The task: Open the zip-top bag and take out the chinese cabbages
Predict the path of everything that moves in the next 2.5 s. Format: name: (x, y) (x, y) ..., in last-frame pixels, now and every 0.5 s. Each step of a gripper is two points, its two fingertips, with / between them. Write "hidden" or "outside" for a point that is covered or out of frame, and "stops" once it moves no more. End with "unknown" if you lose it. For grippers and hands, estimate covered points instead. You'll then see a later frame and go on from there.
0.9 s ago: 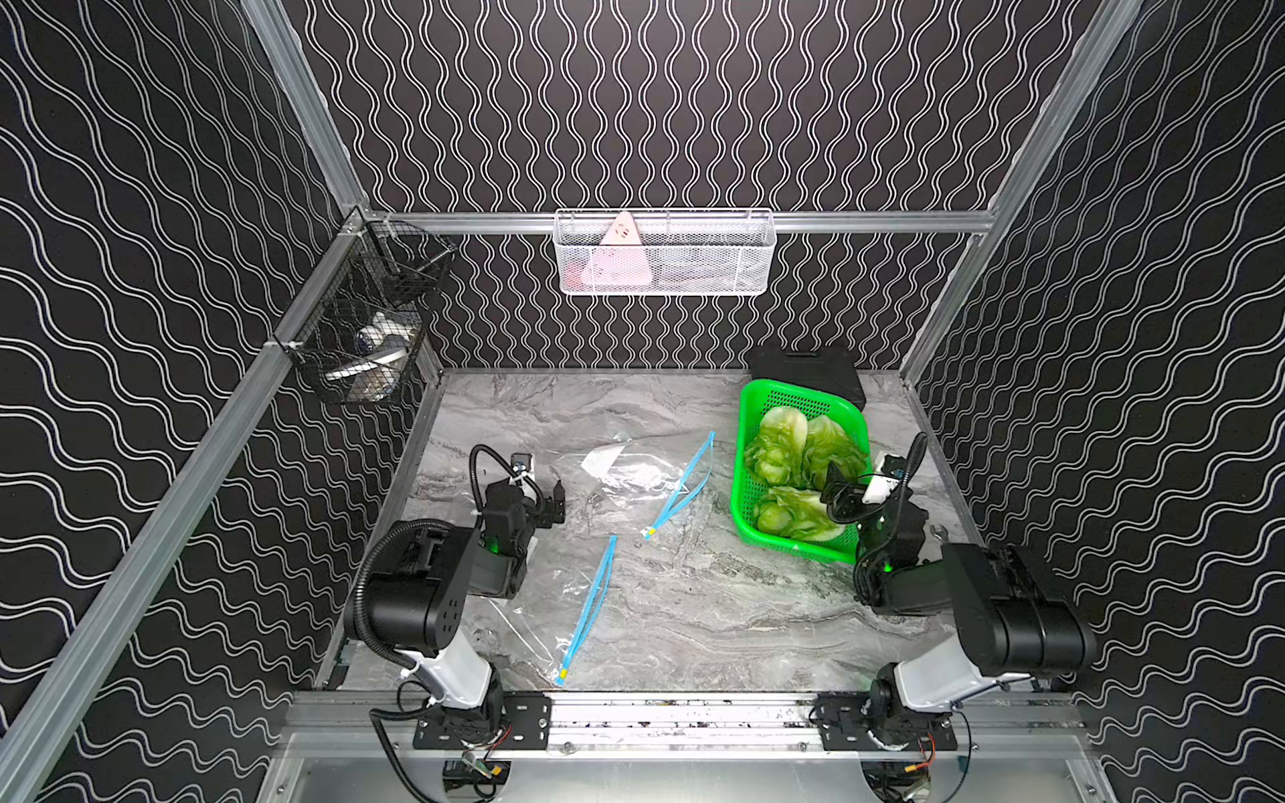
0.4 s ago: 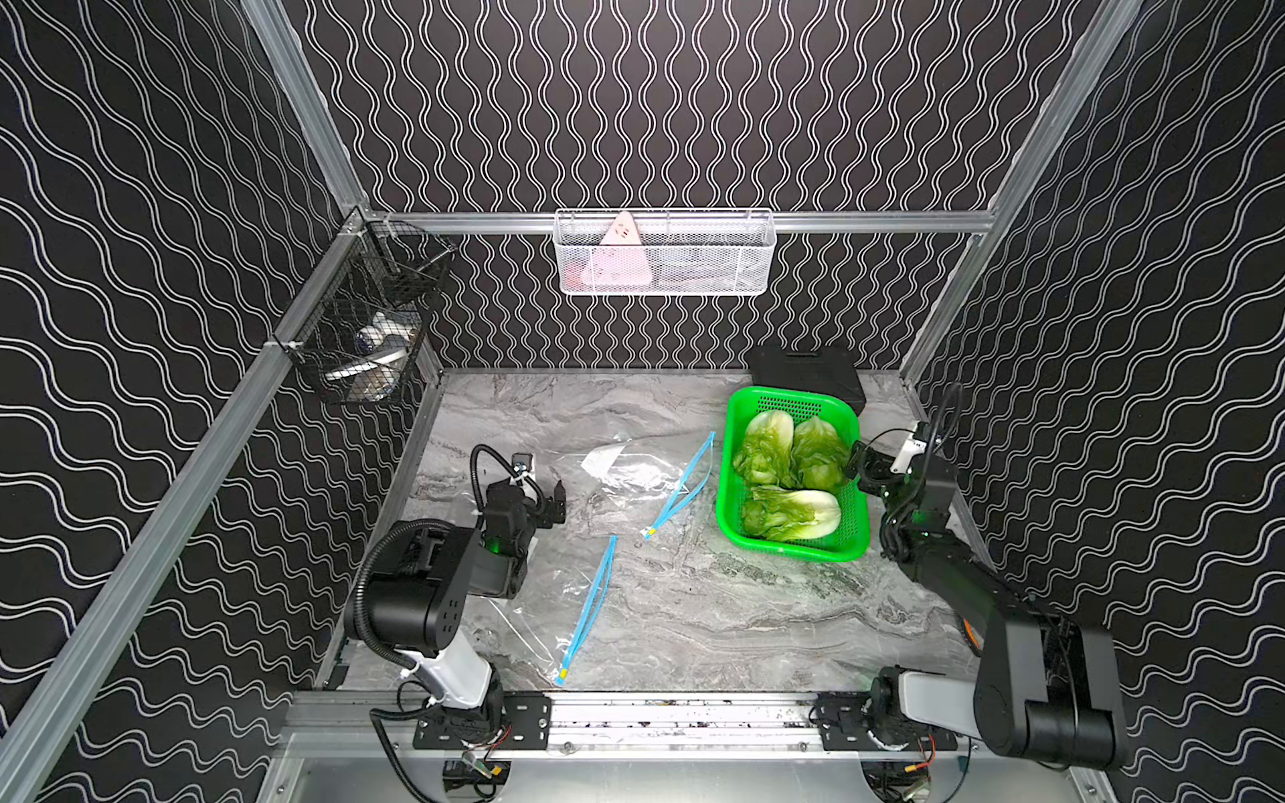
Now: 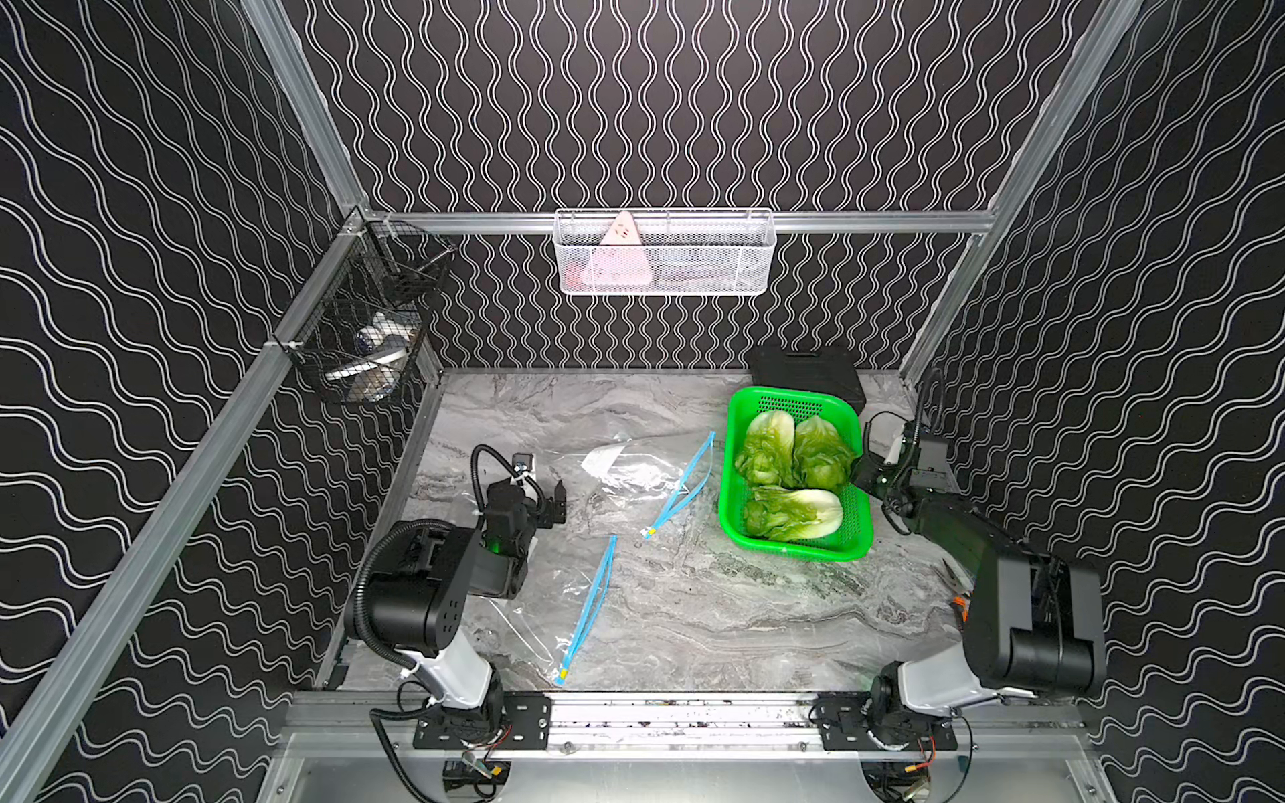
green plastic basket: (795, 474) (775, 468) (729, 460) stops
pale green chinese cabbage: (767, 448) (749, 442) (707, 436) stops
leafy green chinese cabbage: (821, 454) (801, 450) (759, 442) stops
white-stemmed chinese cabbage: (793, 514) (775, 508) (731, 500) stops
clear bag with blue zip: (646, 478) (642, 476) (606, 464) stops
robot's right gripper: (855, 465)/(876, 476) (823, 467)/(835, 472) (799, 454)/(832, 465) (845, 489)/(888, 508) (829, 482)/(872, 493) (829, 478)/(872, 488)

